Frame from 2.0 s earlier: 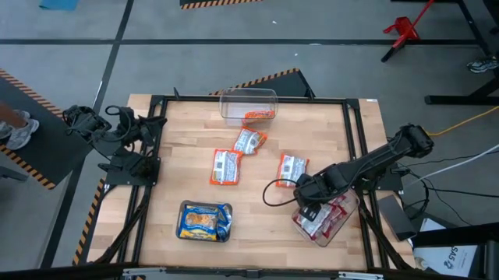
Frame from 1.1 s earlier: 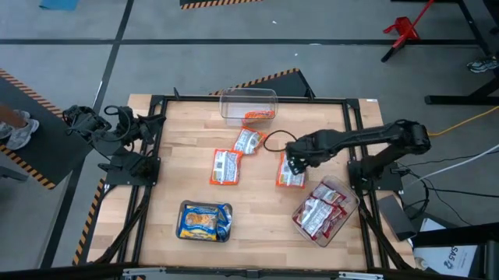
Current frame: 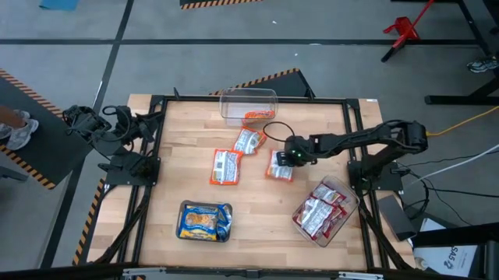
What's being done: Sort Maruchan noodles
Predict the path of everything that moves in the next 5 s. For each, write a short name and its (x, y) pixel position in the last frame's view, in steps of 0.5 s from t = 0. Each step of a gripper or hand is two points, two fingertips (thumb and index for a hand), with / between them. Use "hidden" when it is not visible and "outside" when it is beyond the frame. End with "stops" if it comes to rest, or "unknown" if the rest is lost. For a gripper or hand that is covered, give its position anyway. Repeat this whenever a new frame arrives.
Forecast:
orange snack packet: (281, 166) (261, 142) (250, 119) (242, 106) (237, 104) (238, 105) stops
robot's right gripper: (286, 163)/(287, 163) (265, 147)/(265, 147) (247, 100)/(247, 100) (241, 95)/(241, 95) (241, 100)/(241, 100) (238, 99)/(243, 98) (256, 106)/(257, 98) (263, 118)/(263, 110) (261, 117)/(261, 109) (263, 111)/(262, 102) (265, 118)/(264, 110)

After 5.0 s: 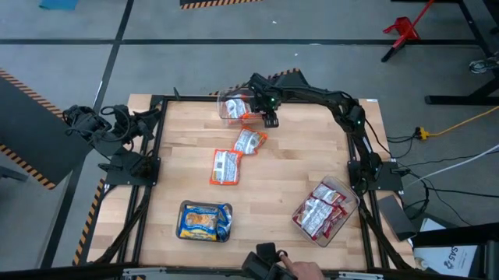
human hand: (285, 274)/(281, 254) (289, 277)/(287, 263) (291, 277)/(288, 261) outside outside outside outside outside outside (289, 271)/(280, 252) (285, 271)/(276, 250)
robot's right gripper: (265, 118)/(264, 110) (269, 116)/(269, 115) (265, 107)/(265, 107) (257, 101)/(257, 101) (252, 93)/(252, 93) (256, 100)/(256, 100) (266, 111)/(266, 111) (271, 102)/(276, 98) (269, 110)/(269, 103) (262, 113)/(260, 105) (265, 115)/(261, 101)

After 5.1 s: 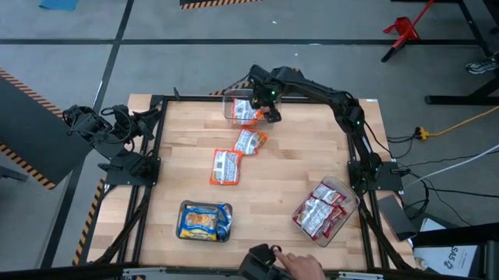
orange snack packet: (259, 114) (259, 114) (260, 114) (260, 115) (260, 115) (258, 113) (254, 103) (253, 82) (279, 62) (273, 82) (268, 95)
human hand: (285, 271)/(275, 250) (288, 274)/(281, 257) (297, 274)/(291, 257) (300, 273)/(293, 255) (289, 272)/(279, 251) (292, 274)/(284, 258) (298, 275)/(290, 261) outside outside outside outside
robot's right gripper: (264, 116)/(260, 102) (266, 110)/(265, 106) (260, 99)/(260, 99) (267, 112)/(267, 105) (263, 120)/(261, 107) (264, 117)/(263, 115) (256, 101)/(257, 100) (245, 86)/(246, 85) (284, 64)/(284, 63) (272, 81)/(273, 81) (265, 95)/(266, 96)

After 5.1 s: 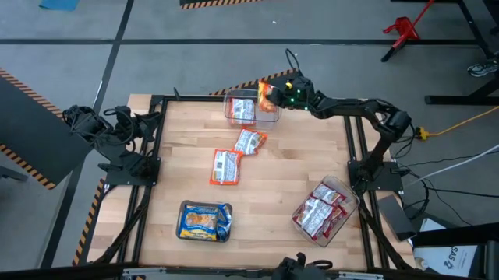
orange snack packet: (267, 97) (266, 106) (264, 107) (263, 108) stops
orange snack packet: (249, 141) (249, 141) (249, 141) (249, 141) (249, 141) (249, 141) (249, 141) (249, 141) (250, 141) (244, 150) (232, 141)
orange snack packet: (226, 167) (226, 167) (226, 167) (226, 167) (226, 167) (226, 167) (226, 167) (226, 167) (226, 167) (219, 178) (216, 182)
robot's right gripper: (266, 96)/(266, 97) (266, 101)/(270, 102) (260, 98)/(265, 98) (264, 102)/(268, 99) (256, 120)/(259, 117) (245, 108)/(247, 105) (251, 151)/(250, 146) (249, 159)/(248, 143) (250, 151)/(251, 140) (247, 158)/(247, 157) (231, 144)/(231, 144)

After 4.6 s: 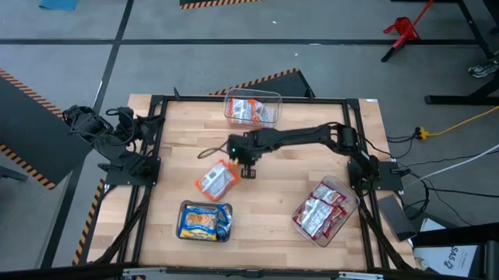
orange snack packet: (242, 152) (229, 138) (233, 129) (237, 120) (240, 110) (242, 107) stops
human hand: outside outside outside outside (259, 274)/(273, 264) (259, 266)/(274, 259) (263, 264)/(278, 257) (272, 274)/(279, 258) (278, 271)/(272, 248) (281, 275)/(281, 259) (285, 278)/(287, 267)
robot's right gripper: (244, 159)/(244, 159) (229, 135)/(229, 135) (236, 102)/(236, 102) (238, 100)/(238, 100) (235, 104)/(235, 104) (241, 102)/(242, 101) (242, 91)/(243, 88) (239, 103)/(240, 102) (248, 97)/(248, 96) (247, 110)/(247, 110) (240, 106)/(240, 106)

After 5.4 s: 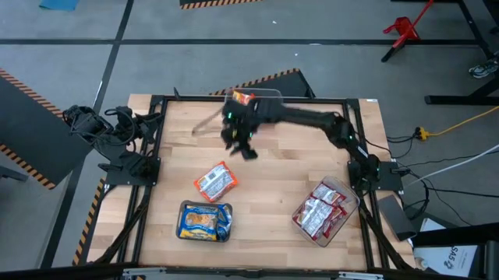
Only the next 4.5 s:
orange snack packet: (216, 182) (216, 182) (216, 182) (216, 181) (220, 179) (218, 164) (230, 134) (253, 96) (257, 101) (262, 106)
robot's right gripper: (230, 153)/(227, 149) (228, 186)/(214, 174) (234, 191)/(222, 179) (234, 189)/(224, 177) (231, 179)/(229, 176) (225, 170)/(225, 170) (224, 120)/(224, 120) (256, 95)/(256, 95) (258, 107)/(258, 107) (267, 102)/(267, 102)

